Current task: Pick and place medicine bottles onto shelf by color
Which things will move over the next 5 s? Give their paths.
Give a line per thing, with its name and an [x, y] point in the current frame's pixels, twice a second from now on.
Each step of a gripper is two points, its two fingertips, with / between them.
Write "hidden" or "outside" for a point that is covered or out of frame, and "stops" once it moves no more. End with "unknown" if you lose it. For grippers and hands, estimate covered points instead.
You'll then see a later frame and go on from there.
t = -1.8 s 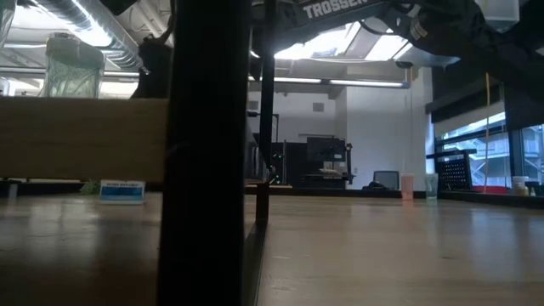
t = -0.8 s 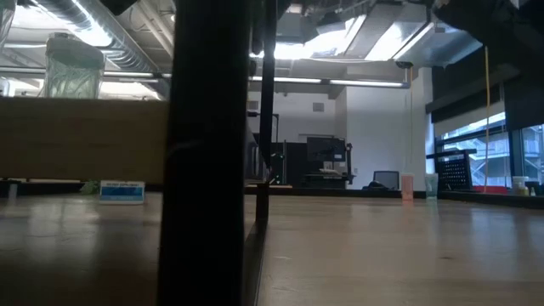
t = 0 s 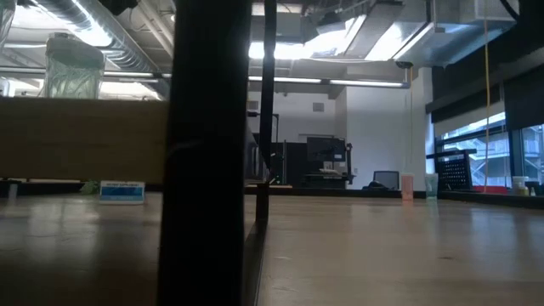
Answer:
robot's left gripper: [139, 8]/outside [131, 40]/[109, 12] [127, 113]/[113, 94] [138, 135]/[131, 123] [143, 140]/[138, 133] [145, 145]/[140, 140] [144, 142]/[139, 134] [139, 150]/[134, 143] [136, 157]/[130, 151] stops

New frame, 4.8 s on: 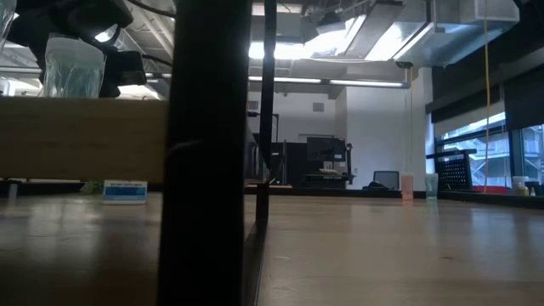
white supplement bottle with blue label: [126, 164] [126, 164] [128, 163] hidden [37, 78] hidden hidden hidden hidden hidden hidden
robot's left gripper: [137, 157]/[131, 151] [137, 156]/[132, 151] [135, 156]/[132, 152] [123, 119]/[116, 112] [81, 66]/[65, 47] outside outside outside outside outside outside

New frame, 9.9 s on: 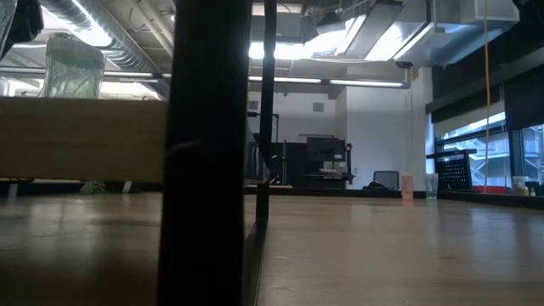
robot's left gripper: outside [101, 23]/outside [150, 40]/[132, 19] [153, 46]/[136, 23] [153, 45]/[137, 22] [153, 45]/[136, 23] [152, 49]/[135, 29] [168, 55]/[165, 47] [168, 64]/[172, 59] stops
robot's right gripper: outside outside outside outside outside [305, 16]/[326, 28] [331, 91]/[351, 91] [389, 144]/[403, 136] [398, 169]/[411, 162] [402, 178]/[416, 172] [401, 178]/[411, 174]

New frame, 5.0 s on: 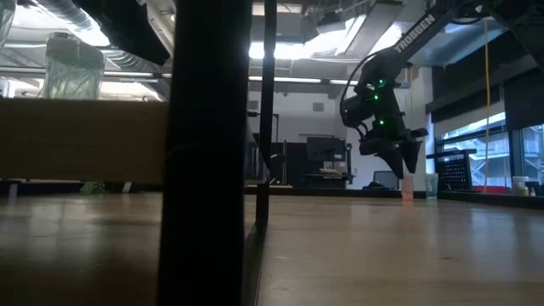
pink pill bottle: [407, 186] [407, 186] [407, 186] [406, 186] [370, 168] [308, 140] [287, 142] [294, 163] [295, 172] [305, 180] [313, 181]
robot's left gripper: [168, 65]/[172, 61] [168, 65]/[172, 60] [168, 65]/[172, 60] [168, 65]/[172, 60] [168, 65]/[172, 61] [165, 68]/[168, 65] [160, 73]/[161, 70] stops
robot's right gripper: [401, 178]/[411, 174] [406, 183]/[417, 180] [401, 186]/[412, 183] [404, 185]/[409, 183] [380, 175]/[385, 174] [308, 125]/[311, 127] [285, 143]/[289, 147] [291, 155]/[295, 158] [288, 163]/[293, 166] [305, 177]/[311, 179] [311, 177]/[318, 179]

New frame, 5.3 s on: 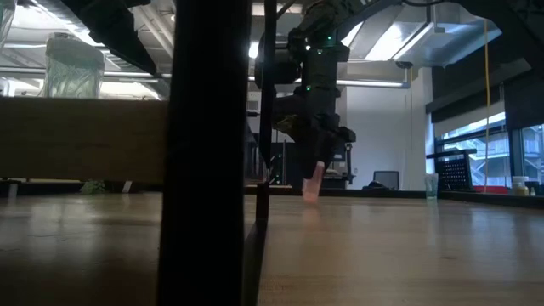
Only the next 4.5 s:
robot's left gripper: [159, 74]/[159, 72] [159, 74]/[159, 72] [159, 74]/[159, 72] [160, 75]/[157, 68] [197, 92]/[196, 81] [245, 109]/[245, 102] [285, 149]/[287, 143] [297, 133]/[293, 132] [303, 148]/[300, 148] [306, 153]/[305, 154]
robot's right gripper: [310, 177]/[317, 179] [302, 176]/[311, 179] [295, 166]/[305, 170] [293, 106]/[302, 109] [285, 26]/[293, 35] [292, 1]/[299, 11] outside outside outside outside

